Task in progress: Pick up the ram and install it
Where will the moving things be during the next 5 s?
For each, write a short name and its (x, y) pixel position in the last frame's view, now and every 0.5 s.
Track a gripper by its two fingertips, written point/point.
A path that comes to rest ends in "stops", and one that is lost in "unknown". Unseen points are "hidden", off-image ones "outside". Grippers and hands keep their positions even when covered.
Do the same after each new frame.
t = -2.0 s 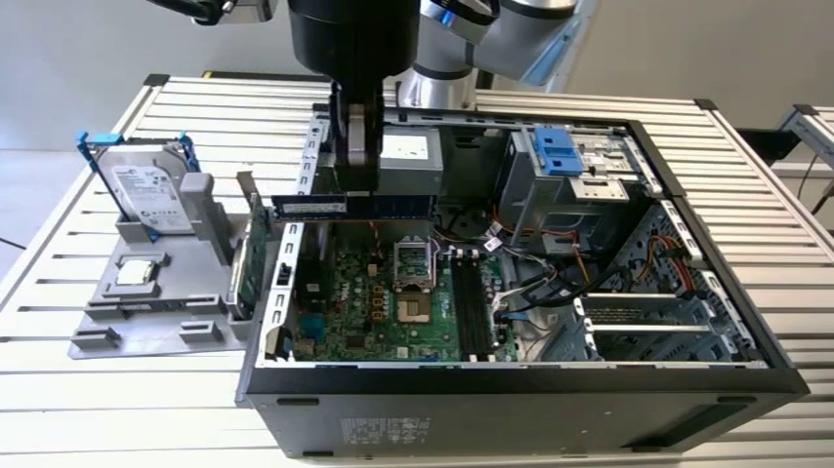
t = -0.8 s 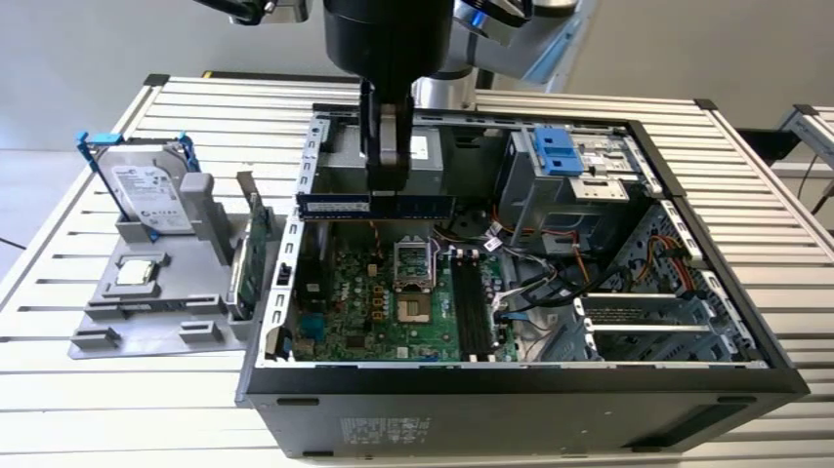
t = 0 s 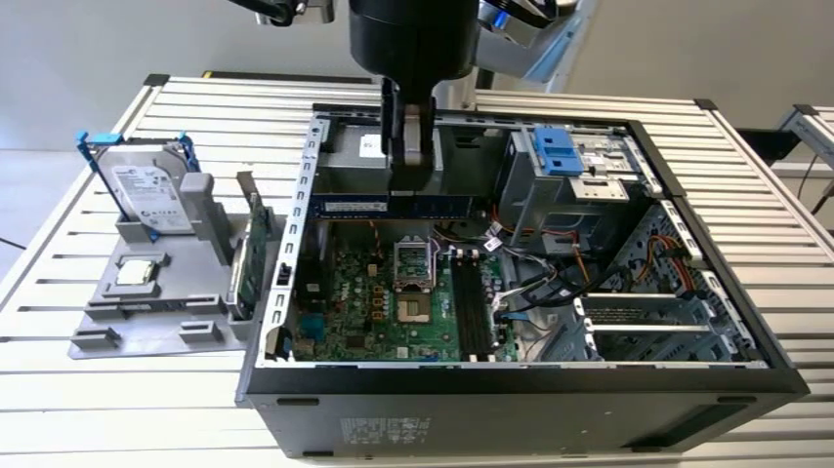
blue RAM stick: (394, 208) (404, 208) (415, 208) (426, 208) (436, 208) (447, 208) (458, 208) (468, 208) (479, 208) (489, 208) (500, 208)
gripper: (401, 206)/(401, 206) (412, 206)/(412, 206) (422, 206)/(422, 206) (432, 206)/(432, 206) (443, 206)/(443, 206) (454, 206)/(454, 206) (464, 206)/(464, 206) (474, 206)/(474, 206) (484, 207)/(484, 207) (494, 207)/(494, 207) (506, 207)/(506, 207)

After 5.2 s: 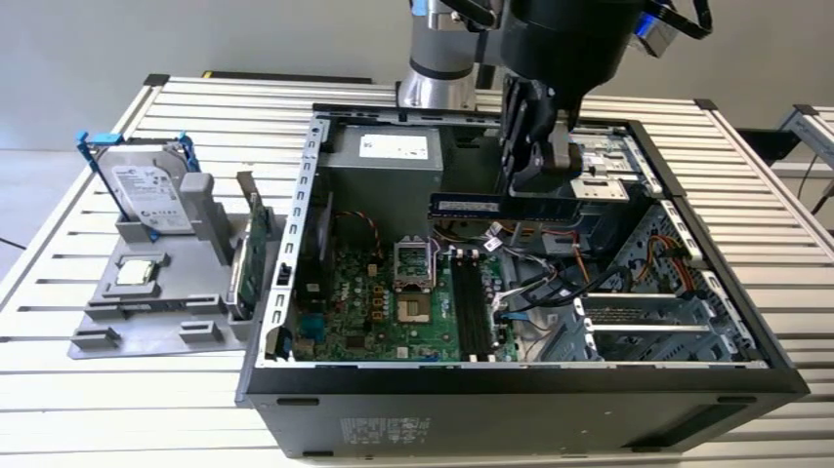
blue RAM stick: (504, 208) (513, 208) (519, 208) (525, 208) stops
gripper: (509, 207)/(509, 207) (517, 207)/(517, 207) (524, 207)/(524, 207) stops

